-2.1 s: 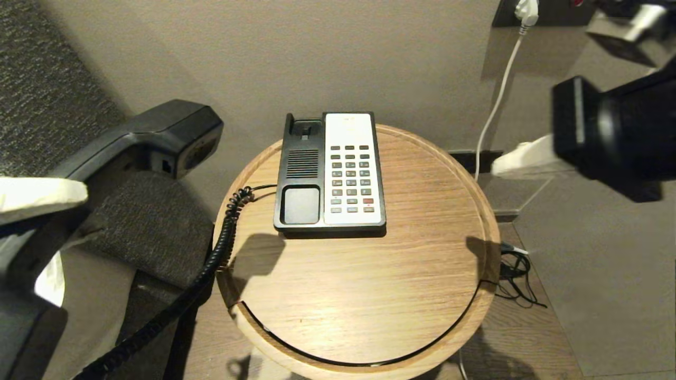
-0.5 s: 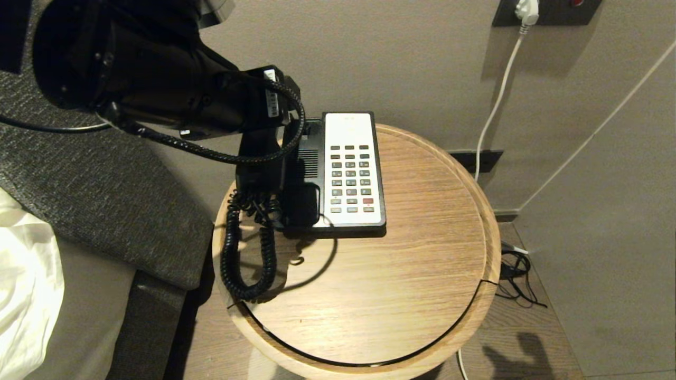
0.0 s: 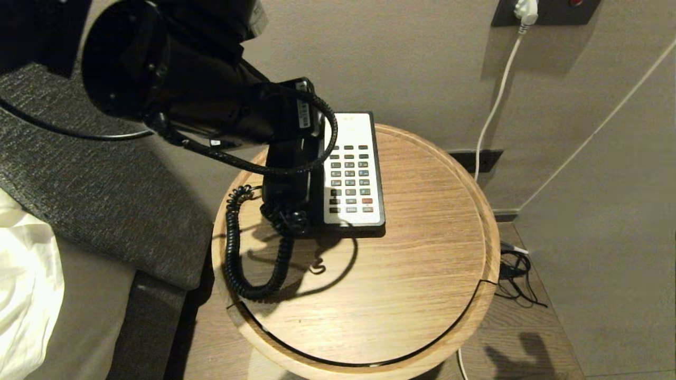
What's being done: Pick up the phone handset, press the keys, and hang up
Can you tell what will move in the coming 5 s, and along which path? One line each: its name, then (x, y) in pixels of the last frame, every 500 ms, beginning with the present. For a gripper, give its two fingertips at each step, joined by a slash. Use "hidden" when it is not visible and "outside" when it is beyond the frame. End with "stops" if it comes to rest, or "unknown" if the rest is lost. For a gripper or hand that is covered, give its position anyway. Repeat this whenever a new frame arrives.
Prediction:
black phone handset: (289, 154) (299, 162) (298, 163) (301, 164) stops
robot's left gripper: (279, 131)/(307, 127) (288, 142)/(315, 139) (283, 140)/(310, 136) (286, 145)/(312, 141) (288, 164)/(314, 161) (290, 156)/(325, 152) (274, 138)/(327, 127) (215, 155)/(218, 154) (80, 352)/(82, 352) outside outside
robot's right gripper: outside outside outside outside outside outside outside (626, 154)/(627, 155) (492, 167)/(494, 168) (423, 201)/(424, 202) (394, 216)/(396, 216)

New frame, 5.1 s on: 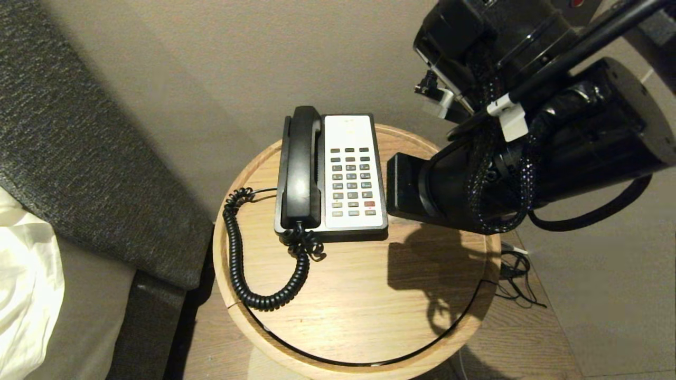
robot's right gripper: (393, 216)/(395, 217) (373, 216)/(375, 216) (368, 213)/(369, 213) (373, 207)/(375, 207) (373, 207)/(374, 207) (370, 209)/(371, 210) (381, 200)/(382, 200) (441, 169)/(443, 170) (675, 117)/outside outside outside

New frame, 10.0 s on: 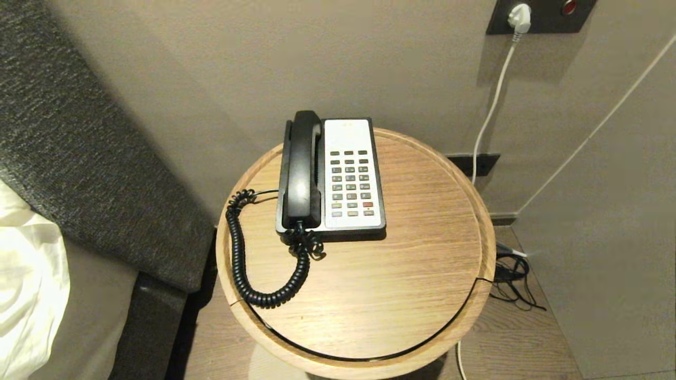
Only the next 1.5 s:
black phone handset: (302, 170) (308, 179) (312, 190) (314, 197)

